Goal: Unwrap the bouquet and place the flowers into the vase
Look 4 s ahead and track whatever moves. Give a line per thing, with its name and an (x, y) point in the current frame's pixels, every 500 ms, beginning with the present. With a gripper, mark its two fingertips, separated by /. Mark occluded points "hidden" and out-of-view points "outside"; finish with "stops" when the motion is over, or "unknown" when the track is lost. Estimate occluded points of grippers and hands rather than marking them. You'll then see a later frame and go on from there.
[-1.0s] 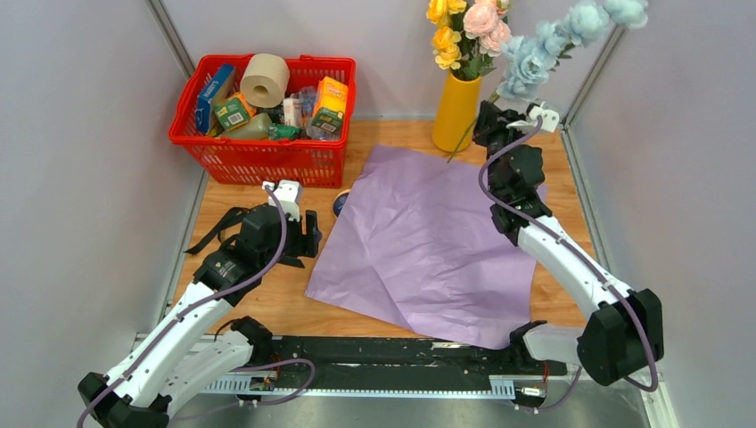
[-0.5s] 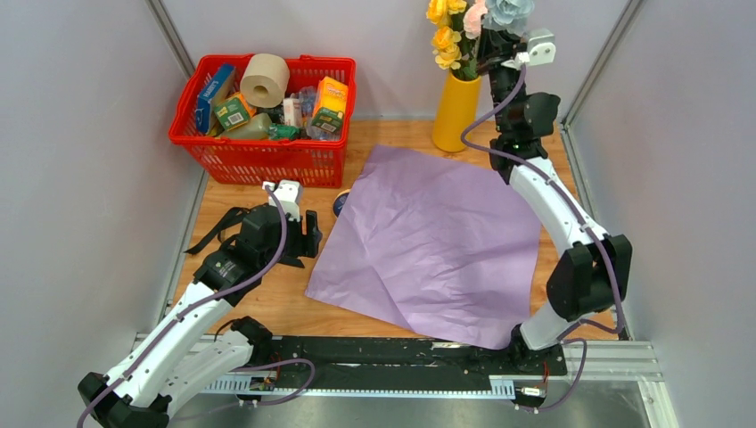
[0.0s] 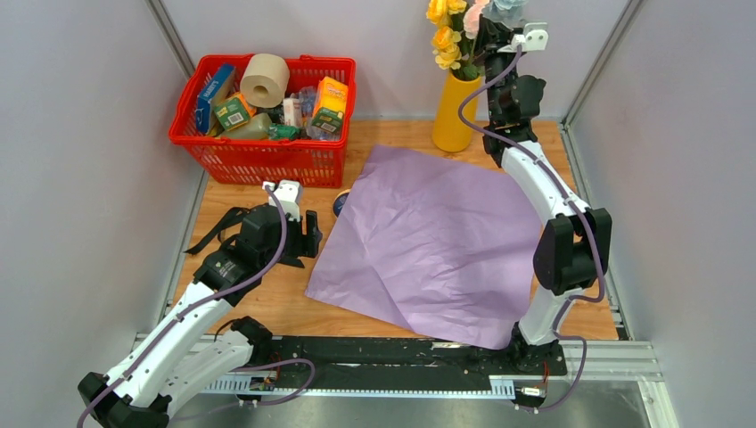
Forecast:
light blue flower stem: (500, 17) (494, 17) (478, 25) (480, 28) (472, 31) (463, 33) (459, 37) (463, 44) (463, 45)
robot's right gripper: (486, 14)/(488, 14) (480, 22)/(483, 22) (471, 49)/(473, 49) (459, 63)/(474, 64) (460, 66)/(490, 67) (461, 46)/(492, 46) (456, 60)/(476, 59) (460, 86)/(499, 86) (451, 179)/(483, 183)

